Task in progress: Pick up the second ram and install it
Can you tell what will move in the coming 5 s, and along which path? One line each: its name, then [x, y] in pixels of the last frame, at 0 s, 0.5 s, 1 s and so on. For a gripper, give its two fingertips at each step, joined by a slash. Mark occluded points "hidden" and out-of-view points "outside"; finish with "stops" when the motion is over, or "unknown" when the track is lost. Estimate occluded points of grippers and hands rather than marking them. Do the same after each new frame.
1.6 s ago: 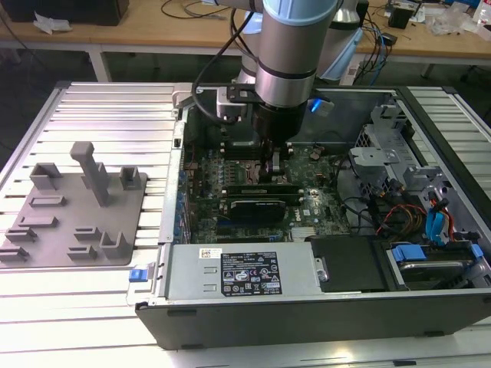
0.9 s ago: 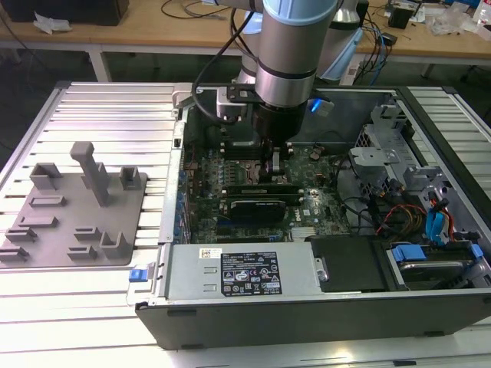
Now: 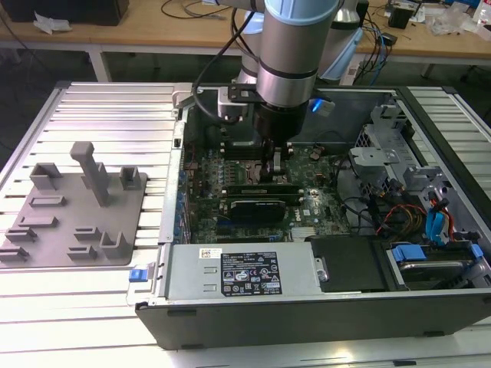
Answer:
gripper: [263, 189]/[263, 189] [270, 189]/[270, 189] [276, 189]/[276, 189] [283, 189]/[283, 189] [290, 189]/[290, 189] [295, 189]/[295, 189] [295, 190]/[295, 190] [294, 191]/[294, 191] stops

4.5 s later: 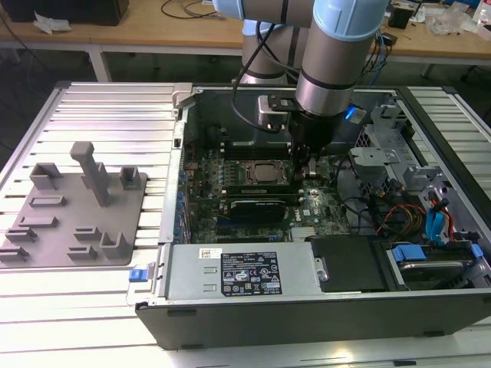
gripper: [293, 192]/[293, 192] [293, 194]/[293, 194] [293, 194]/[293, 194] [293, 193]/[293, 193] [294, 188]/[294, 188] [285, 189]/[285, 189] [274, 189]/[274, 189] [267, 189]/[267, 189] [257, 189]/[257, 189] [249, 189]/[249, 189] [245, 190]/[245, 190]

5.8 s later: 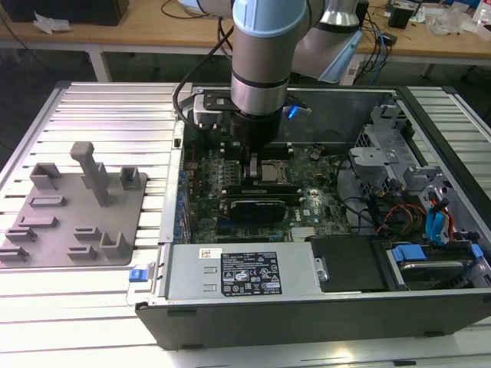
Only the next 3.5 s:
gripper: [245, 194]/[245, 194] [245, 194]/[245, 194] [245, 195]/[245, 195] [245, 195]/[245, 195] [245, 195]/[245, 195] [245, 191]/[245, 191] [246, 185]/[246, 185] [256, 185]/[256, 185]

